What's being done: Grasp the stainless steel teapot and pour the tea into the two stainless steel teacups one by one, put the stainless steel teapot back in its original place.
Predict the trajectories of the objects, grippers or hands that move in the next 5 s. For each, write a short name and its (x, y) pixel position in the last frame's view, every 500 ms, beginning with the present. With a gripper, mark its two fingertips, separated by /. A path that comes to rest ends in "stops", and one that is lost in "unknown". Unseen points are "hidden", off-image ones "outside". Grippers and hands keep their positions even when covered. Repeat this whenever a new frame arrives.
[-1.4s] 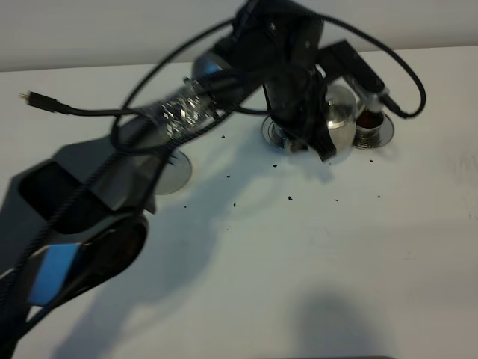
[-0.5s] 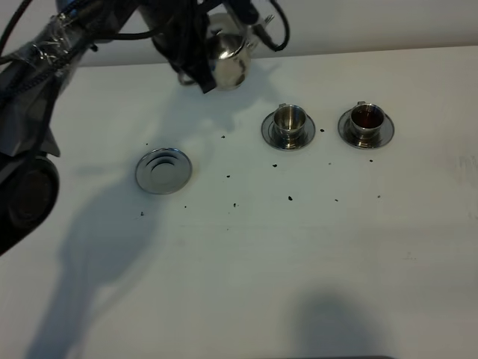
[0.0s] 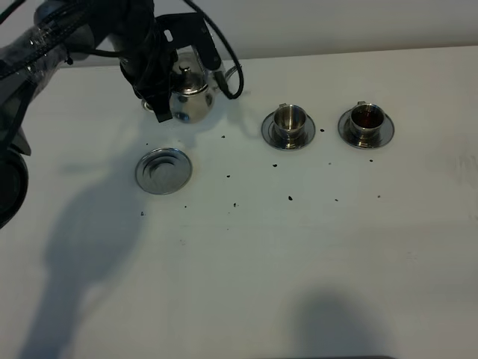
stainless steel teapot: (189, 90) (205, 83) (220, 75) (236, 68) (244, 67) (254, 64) (257, 63) (261, 58) (264, 54) (266, 52) (268, 48)
black robot gripper: (146, 96)/(155, 104) (168, 83)/(173, 92) (189, 71)/(191, 81) (210, 59)/(210, 69) (220, 53)/(219, 64) (234, 46)/(232, 55) (240, 41)/(237, 51) (246, 34)/(244, 44) (251, 29)/(249, 39) (254, 26)/(252, 36) (257, 23)/(255, 32)

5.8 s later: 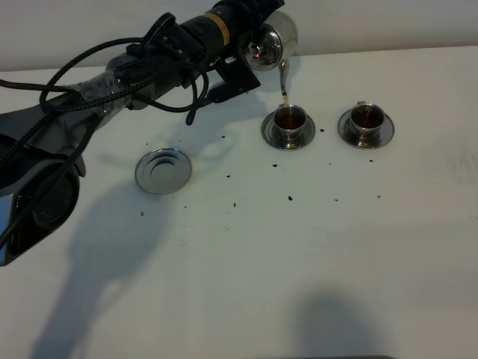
stainless steel teapot: (272, 42) (270, 45) (263, 55) (252, 72) (240, 89) (235, 112) (246, 142) (212, 111) (146, 153) (146, 153) (155, 152)
black robot gripper: (263, 16)/(261, 26) (260, 20)/(258, 29) (248, 33)/(245, 43) (228, 60)/(229, 69) (207, 93)/(213, 101) (194, 127)/(206, 135) (210, 154)/(222, 162) (180, 132)/(192, 139) (116, 175)/(128, 180) (121, 180)/(133, 184) (133, 180)/(145, 185)

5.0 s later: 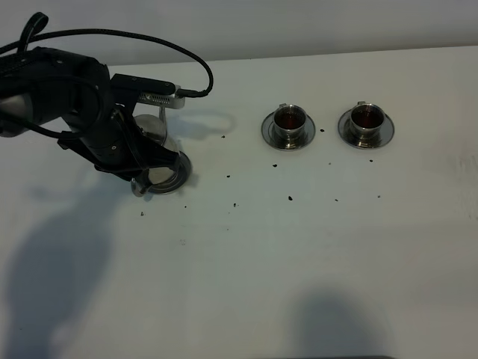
black robot gripper: (134, 180)/(146, 185) (136, 180)/(148, 184) (137, 179)/(149, 183) (142, 183)/(154, 187) (137, 183)/(151, 187) (113, 183)/(145, 190) (45, 263)/(73, 269) (6, 339)/(28, 340) outside outside outside

